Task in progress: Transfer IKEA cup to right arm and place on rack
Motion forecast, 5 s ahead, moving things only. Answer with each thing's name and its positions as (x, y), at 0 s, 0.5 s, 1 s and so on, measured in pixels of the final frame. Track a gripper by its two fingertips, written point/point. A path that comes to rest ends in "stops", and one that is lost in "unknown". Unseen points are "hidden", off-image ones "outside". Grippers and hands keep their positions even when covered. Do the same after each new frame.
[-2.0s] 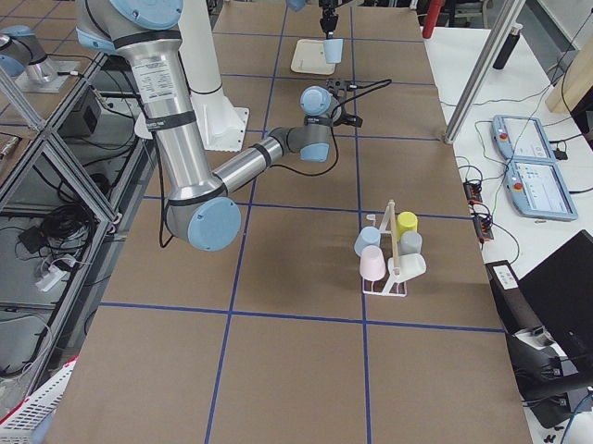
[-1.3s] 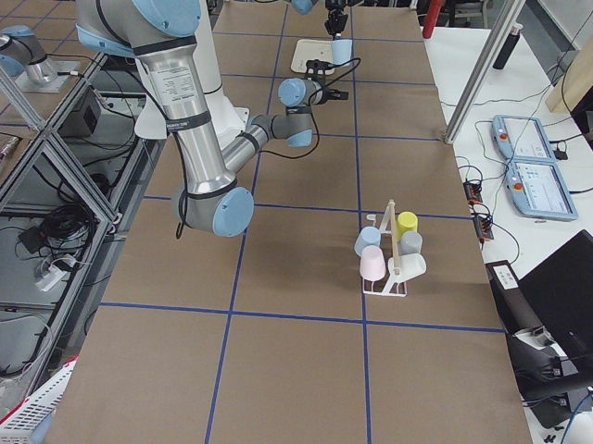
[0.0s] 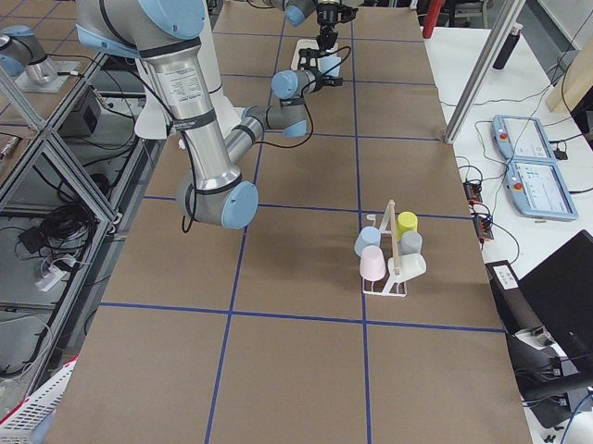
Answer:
light blue cup: (330, 65) (329, 64) (329, 67) (331, 71) (334, 76) (338, 87) (346, 104) (353, 124) (361, 150) (368, 170) (373, 184)
robot's left gripper: (326, 62)/(326, 62) (325, 61)/(325, 61) (325, 62)/(325, 62) (325, 62)/(325, 62) (323, 61)/(328, 58) (333, 55)/(341, 52) (337, 54)/(340, 56) (338, 45)/(338, 51) (342, 34)/(339, 42) stops
robot's right gripper: (319, 77)/(339, 79) (322, 77)/(340, 79) (320, 77)/(339, 78) (322, 77)/(338, 78) (324, 80)/(339, 82) (335, 97)/(349, 98) (343, 112)/(358, 110) (349, 131)/(366, 124) (356, 160)/(374, 150) (365, 182)/(382, 169) (374, 191)/(390, 179)

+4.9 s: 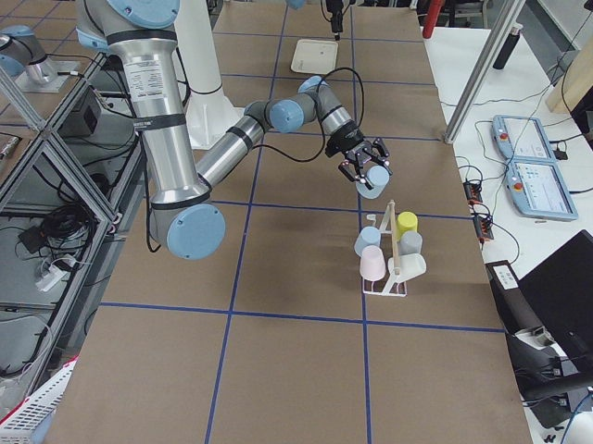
light blue cup: (372, 182) (373, 191) (373, 198) (373, 204) (372, 210) (371, 215) (370, 220) stops
robot's left gripper: (341, 33)/(338, 40) (340, 33)/(337, 41) (340, 34)/(337, 41) (340, 34)/(337, 41) (340, 34)/(338, 41) (341, 34)/(338, 41) (341, 34)/(338, 41) (341, 33)/(338, 41) (344, 24)/(339, 32) outside/(338, 10) outside
robot's right gripper: (373, 189)/(389, 177) (373, 197)/(389, 186) (373, 204)/(389, 193) (373, 210)/(388, 200) (373, 214)/(388, 205) (374, 222)/(388, 212) (372, 219)/(392, 205) (376, 199)/(397, 183) (370, 187)/(397, 174) (359, 178)/(386, 180) (358, 172)/(383, 181)

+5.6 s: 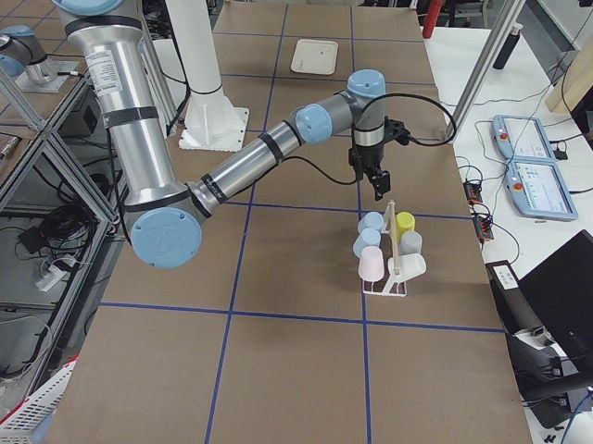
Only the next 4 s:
robot's right gripper: (359, 181)/(378, 199) (340, 217)/(348, 244) (306, 264)/(309, 295) (293, 274)/(295, 306) (299, 269)/(300, 301) (300, 265)/(302, 296) (301, 262)/(302, 293) stops

